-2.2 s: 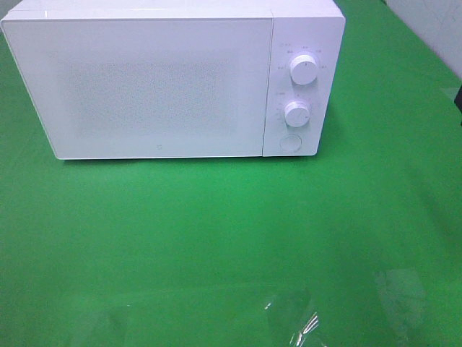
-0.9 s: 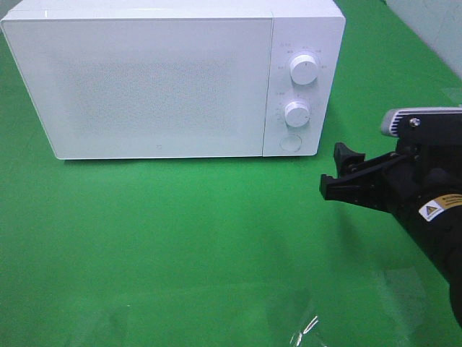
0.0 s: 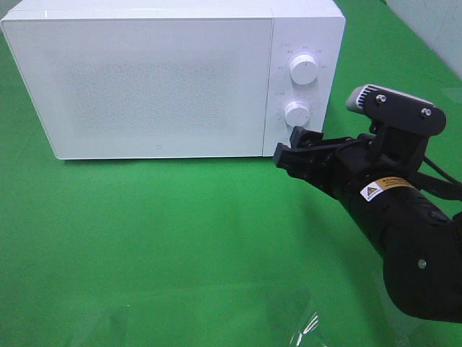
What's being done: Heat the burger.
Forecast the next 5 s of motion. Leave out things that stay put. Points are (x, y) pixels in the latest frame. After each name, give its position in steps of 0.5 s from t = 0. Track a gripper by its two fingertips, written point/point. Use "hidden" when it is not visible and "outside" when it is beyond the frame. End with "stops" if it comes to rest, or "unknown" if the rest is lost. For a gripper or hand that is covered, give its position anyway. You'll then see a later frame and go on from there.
right gripper: (295, 131)/(301, 131) (293, 142)/(297, 144) (291, 154)/(293, 158) (290, 163)/(291, 169) (291, 178)/(292, 184) (297, 166)/(298, 172) (294, 157)/(295, 162) (290, 149)/(291, 154) (293, 140)/(293, 145) stops

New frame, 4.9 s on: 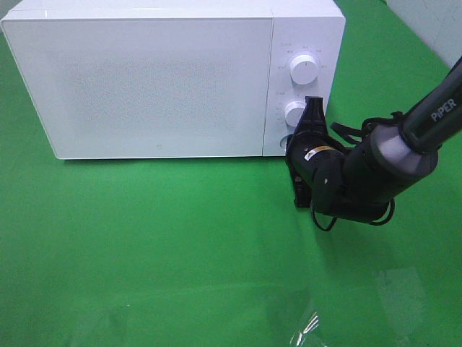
white microwave door: (144, 88) (144, 88) (114, 121) (84, 154) (80, 156) (77, 157) stops
right gripper: (291, 139)/(292, 144) (289, 139)/(289, 144) (288, 139)/(288, 144) (287, 140)/(287, 145) (286, 152)/(287, 158) (286, 165)/(287, 172) (274, 149)/(277, 166) (259, 126)/(265, 156) (245, 102)/(253, 147) (234, 81)/(247, 143) (222, 68)/(238, 140)

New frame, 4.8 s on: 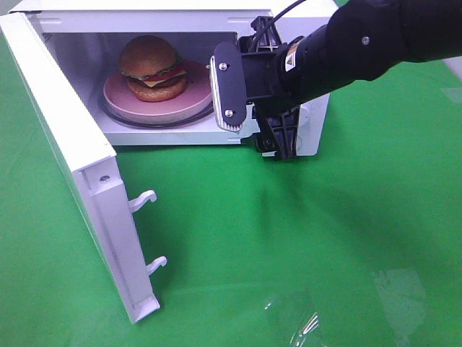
pink plate: (160, 92) (160, 92) (160, 92) (160, 92) (160, 92) (162, 91) (174, 94) (178, 96) (177, 99) (176, 101) (175, 103)
burger: (153, 69) (153, 69) (153, 69) (153, 69) (153, 69) (156, 68) (172, 70) (178, 71) (176, 74) (174, 76) (171, 78)
right gripper: (227, 69)/(244, 141) (215, 67)/(228, 137) (195, 71)/(202, 135) (188, 79)/(193, 140) (182, 87)/(186, 143) (182, 102)/(184, 138) (187, 112)/(189, 129) (189, 116)/(191, 126) (190, 118)/(193, 128) (191, 120)/(195, 130) (194, 121)/(198, 131)

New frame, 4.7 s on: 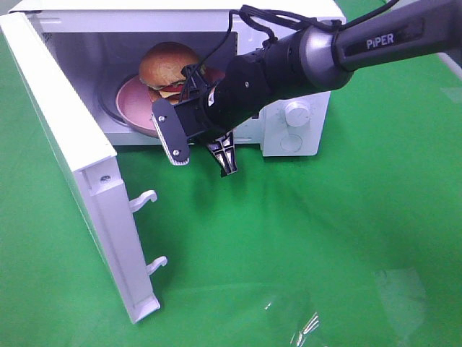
pink plate: (176, 102) (174, 104) (173, 107) (173, 111) (178, 119) (190, 127) (211, 134) (238, 142) (280, 152) (331, 155) (404, 146)
burger: (173, 77) (169, 78) (165, 80) (165, 83) (170, 90) (182, 96) (203, 101) (231, 106) (272, 114) (326, 114) (406, 110)
right gripper: (192, 120)/(196, 130) (195, 122)/(199, 132) (199, 124)/(203, 134) (203, 128)/(207, 138) (211, 136)/(215, 147) (224, 145)/(228, 156) (248, 154)/(252, 165) (280, 163)/(284, 176) (329, 173)/(333, 187) (386, 177)/(391, 192) (437, 168)/(439, 183)

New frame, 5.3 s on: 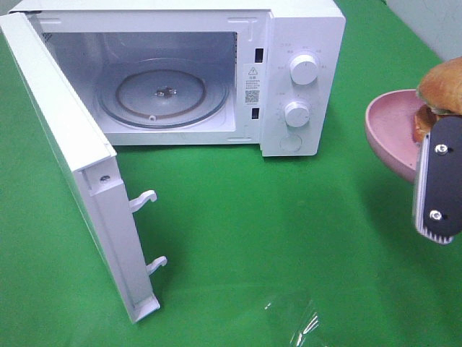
pink plate: (453, 139) (461, 127) (461, 137) hidden hidden hidden (461, 239) stops
right gripper: (461, 159)/(461, 173) (461, 145)/(461, 159) (461, 163)/(461, 177) (461, 181)/(461, 194) (461, 199)/(461, 212) (461, 216)/(461, 228) (461, 230)/(454, 243) (455, 231)/(435, 247) (451, 224)/(408, 241) (461, 230)/(419, 248) outside

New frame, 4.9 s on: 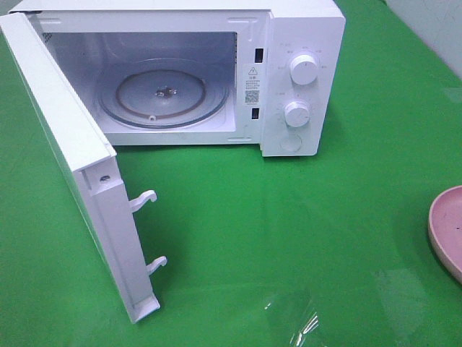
white microwave door: (77, 158) (77, 158) (77, 158) (77, 158) (77, 158) (77, 158) (77, 158) (77, 158) (78, 157) (88, 152) (97, 147)

